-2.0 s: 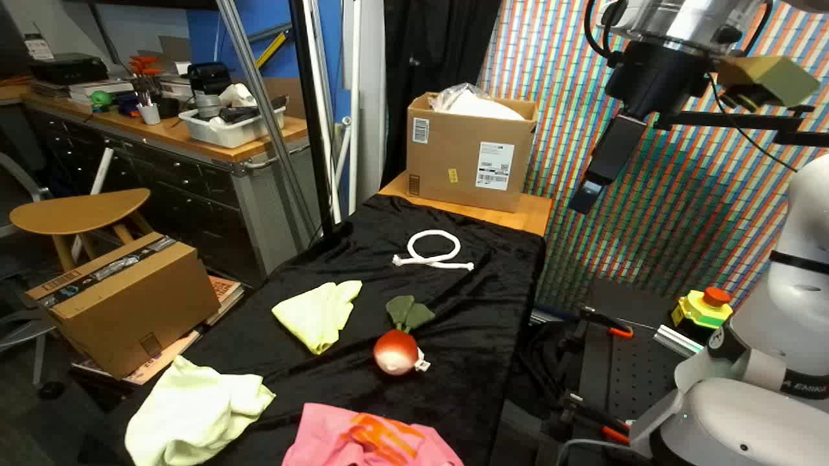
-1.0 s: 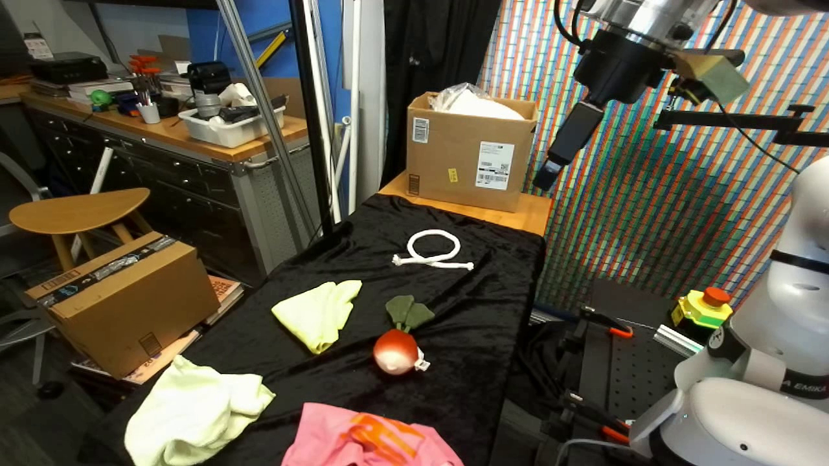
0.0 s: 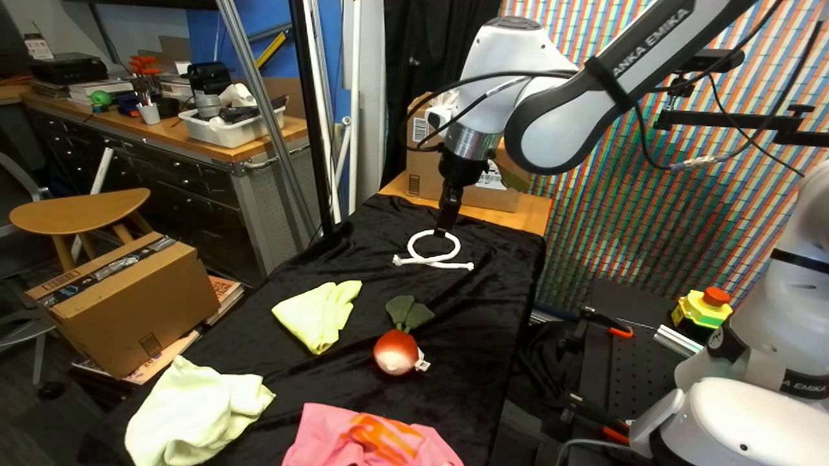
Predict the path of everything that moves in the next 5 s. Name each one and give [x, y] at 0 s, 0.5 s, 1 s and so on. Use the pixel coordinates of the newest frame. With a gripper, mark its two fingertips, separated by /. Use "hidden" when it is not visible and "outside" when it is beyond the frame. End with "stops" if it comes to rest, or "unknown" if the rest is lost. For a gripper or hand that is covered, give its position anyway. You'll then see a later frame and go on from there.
white rope: [433, 252] [433, 252] [433, 252] [433, 252] [432, 252] [431, 252] [431, 252] [431, 251] [428, 249] [424, 242] [428, 226]
gripper: [441, 206]/[438, 234] [422, 218]/[416, 245] [421, 243]/[414, 268] [416, 244]/[410, 269] [415, 242]/[414, 265] [417, 244]/[419, 266] [411, 246]/[413, 265] [409, 252]/[409, 259] [402, 250]/[402, 253] [392, 228]/[392, 231] [404, 194]/[402, 196]

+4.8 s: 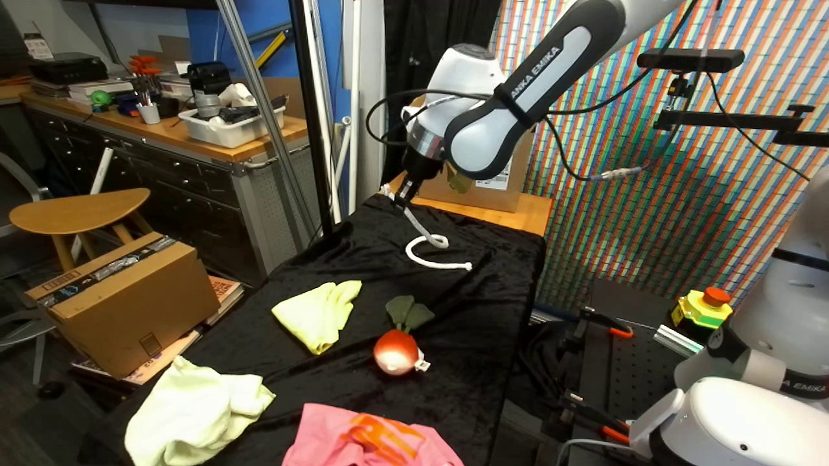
white rope: [424, 236] [434, 212] [444, 188] [483, 206] [506, 239] [445, 233] [402, 240] [392, 269] [397, 299] [407, 327] [411, 337]
gripper: [399, 209]/[398, 212] [411, 167]/[409, 169] [431, 126]/[427, 126] [478, 57]/[474, 55] [517, 17]/[513, 14] [416, 89]/[412, 88] [354, 134]/[349, 135] [333, 190]/[329, 192] [345, 282]/[342, 286] [360, 321]/[357, 325] [361, 323]/[358, 325]

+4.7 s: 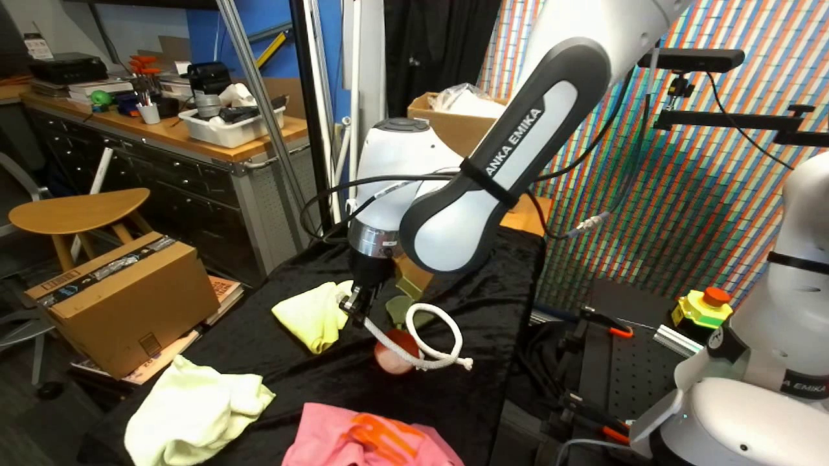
gripper: [360, 321]/[357, 325] [360, 324]/[355, 328] [361, 309]/[338, 325] [347, 286]/[315, 308] [338, 281]/[305, 304] [339, 274]/[309, 299] [338, 277]/[311, 301] [339, 282]/[313, 305] [334, 287]/[314, 305] [325, 294]/[320, 298] [321, 297]/[318, 299]

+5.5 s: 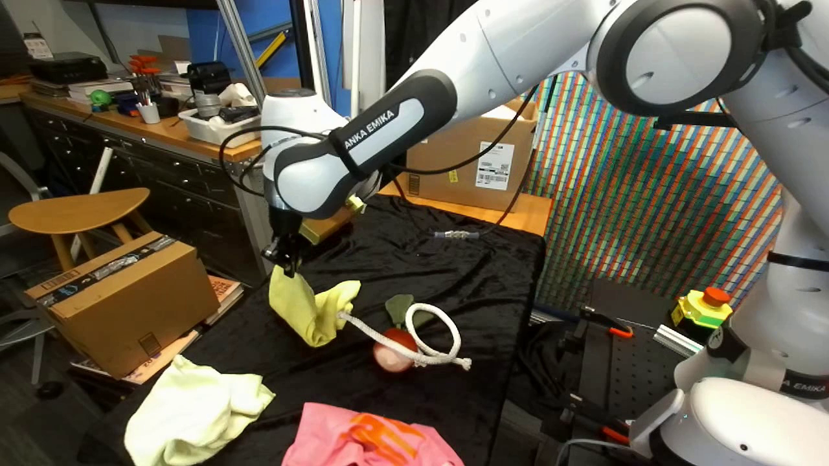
yellow cloth: [312, 307] [310, 283] [321, 241] [364, 203] [388, 233] [412, 268] [435, 303] [425, 318] [416, 332] stops
gripper: [293, 272]/[291, 274] [287, 234]/[284, 236] [315, 191]/[313, 192] [370, 141]/[367, 142] [440, 168]/[438, 170] [464, 216]/[463, 218] [431, 241]/[429, 243] [403, 265]/[402, 267] [395, 288]/[385, 304] [390, 281]/[371, 317] [364, 289]/[353, 334]

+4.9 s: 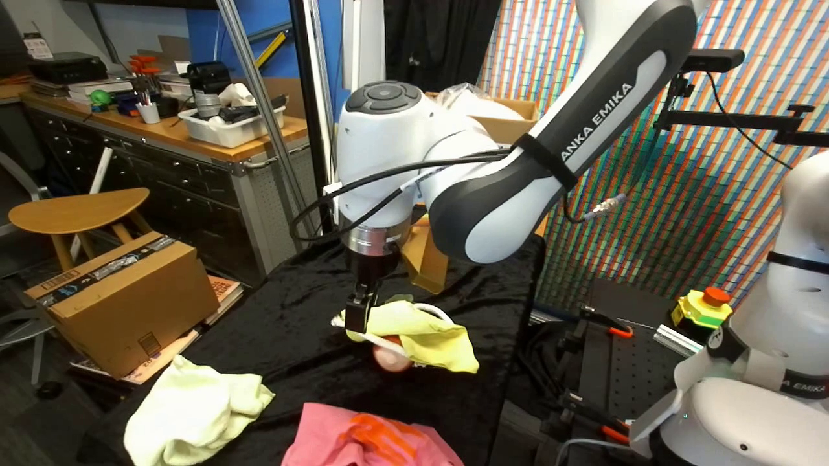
pale green cloth: [193, 413] [193, 413] [193, 413] [193, 413] [192, 414] [191, 415] [190, 417] [187, 418] [188, 390] [228, 310] [286, 270]
gripper: [373, 286]/[359, 328] [325, 304]/[313, 355] [269, 325]/[247, 379] [240, 349]/[206, 402] [220, 365]/[174, 416] [223, 368]/[178, 416] [209, 385]/[187, 409] [191, 411]/[187, 414] [164, 355]/[160, 359] [213, 244]/[208, 246] [280, 200]/[276, 202]

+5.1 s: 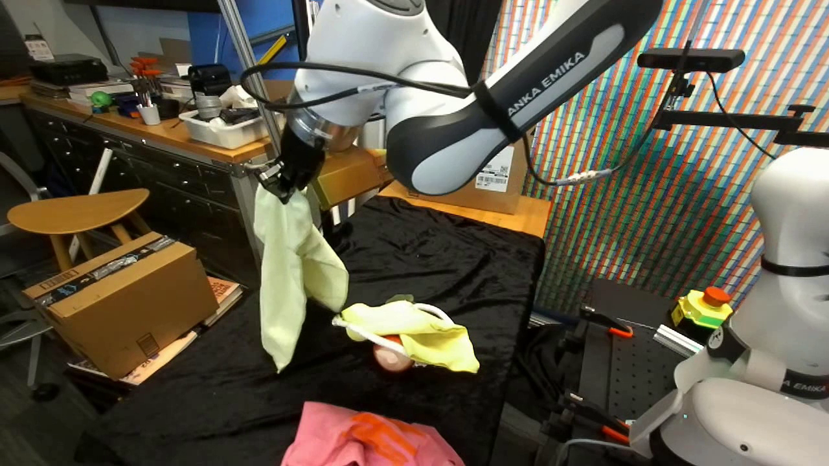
pale green cloth: [294, 267] [327, 222] [367, 206] [382, 250] [387, 293] [391, 311] [391, 319] stops
gripper: [286, 196]/[282, 198] [325, 156]/[321, 157] [365, 136]/[361, 137] [384, 184]/[380, 186] [391, 267]/[389, 270] [395, 292]/[392, 297] [398, 278]/[381, 304] [389, 265]/[363, 302] [364, 275]/[341, 322] [336, 312]/[322, 365] [336, 367]/[321, 423]

